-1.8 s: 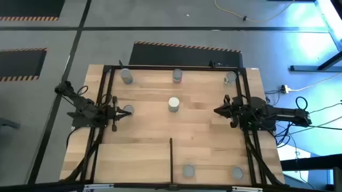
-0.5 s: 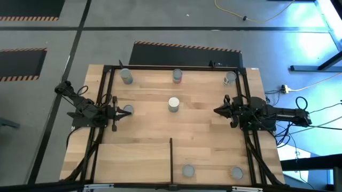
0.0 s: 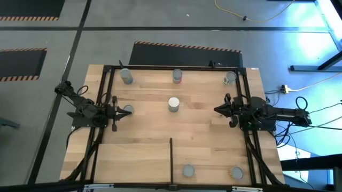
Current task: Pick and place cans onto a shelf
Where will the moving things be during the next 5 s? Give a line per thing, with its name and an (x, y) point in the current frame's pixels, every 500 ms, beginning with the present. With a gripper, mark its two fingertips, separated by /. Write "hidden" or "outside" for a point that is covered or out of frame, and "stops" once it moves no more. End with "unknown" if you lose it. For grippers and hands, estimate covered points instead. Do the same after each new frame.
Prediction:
robot's left gripper: (132, 113)/(132, 113) (131, 109)/(131, 109) (125, 100)/(125, 100) (124, 103)/(124, 103) (122, 104)/(122, 104) (122, 114)/(122, 114) (128, 109)/(128, 109) (129, 104)/(129, 104) stops
robot's right gripper: (214, 109)/(214, 109) (218, 103)/(218, 103) (210, 101)/(210, 101) (197, 92)/(198, 90) (189, 101)/(189, 98) (188, 102)/(187, 99) (204, 92)/(206, 89) (222, 76)/(225, 75) (200, 80)/(202, 77) (183, 96)/(185, 94) (177, 96)/(178, 94)

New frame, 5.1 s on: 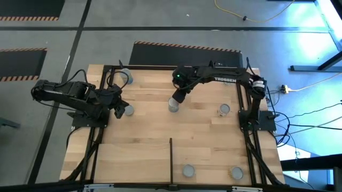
can with white lid: (174, 105) (174, 105) (174, 105) (173, 105) (173, 104) (173, 103) (171, 97) (167, 104) (159, 115) (151, 130) (150, 139)
robot's right gripper: (176, 97)/(178, 95) (176, 98)/(178, 95) (176, 99)/(178, 96) (176, 98)/(177, 97) (177, 96)/(177, 96) (175, 94)/(175, 94) (173, 89)/(173, 89) (169, 98)/(169, 98) (164, 110)/(164, 110) (153, 122)/(153, 122) (152, 133)/(152, 133)

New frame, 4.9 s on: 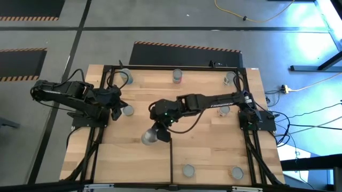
can with white lid: (150, 137) (151, 148) (152, 152) (153, 153) stops
robot's left gripper: (128, 105)/(128, 105) (128, 105)/(128, 105) (128, 105)/(128, 105) (128, 105)/(128, 105) (128, 105)/(128, 105) (128, 106)/(128, 106) (128, 107)/(128, 107) (128, 107)/(128, 107) (129, 106)/(129, 106) (129, 106)/(129, 106) (135, 113)/(135, 113)
robot's right gripper: (152, 130)/(152, 130) (153, 141)/(153, 141) (152, 147)/(152, 147) (155, 146)/(155, 146) (155, 145)/(155, 145) (156, 146)/(156, 145) (153, 147)/(153, 145) (151, 139)/(151, 138) (159, 131)/(159, 131) (168, 115)/(168, 114) (184, 101)/(184, 101)

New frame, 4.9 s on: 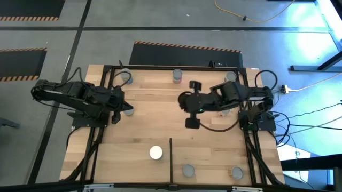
robot's left gripper: (134, 109)/(134, 109) (137, 121)/(137, 121) (136, 141)/(136, 141) (140, 155)/(140, 155) (147, 160)/(147, 160) (151, 156)/(151, 156) (151, 155)/(151, 155) (144, 119)/(144, 119) (136, 87)/(136, 87) (128, 72)/(130, 73) (126, 67)/(128, 68)
robot's right gripper: (181, 105)/(181, 105) (194, 94)/(194, 93) (199, 88)/(199, 88) (199, 90)/(199, 90) (199, 90)/(199, 90) (199, 90)/(199, 90) (199, 91)/(199, 90) (199, 91)/(199, 91) (199, 90)/(199, 90) (198, 90)/(198, 90) (199, 88)/(199, 87)

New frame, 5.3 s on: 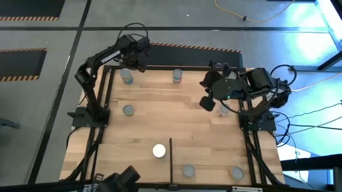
can with blue label: (127, 76) (127, 76) (126, 76) (125, 76) (125, 76) (123, 75) (122, 75) (127, 73) (137, 81) (141, 101) (135, 124)
robot's left gripper: (129, 68)/(131, 69) (129, 70)/(131, 71) (129, 75)/(131, 75) (128, 73)/(130, 73) (127, 74)/(128, 75) (125, 75)/(126, 75) (124, 75)/(124, 75) (125, 72)/(125, 72) (133, 82)/(133, 82) (133, 102)/(133, 102) (126, 123)/(126, 123)

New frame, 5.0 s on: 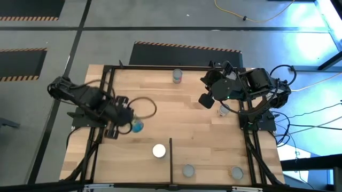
can with blue label: (135, 124) (136, 133) (136, 142) (137, 151) (138, 151) (139, 153) (139, 153) (137, 151) (137, 151) hidden hidden
robot's left gripper: (126, 123)/(126, 123) (123, 142)/(123, 142) (133, 152)/(133, 152) (134, 155)/(134, 155) (135, 155)/(135, 155) (136, 157)/(135, 158) (137, 158)/(136, 160) (130, 157)/(130, 159) (125, 155)/(125, 155) (126, 152)/(126, 152) (130, 148)/(130, 148)

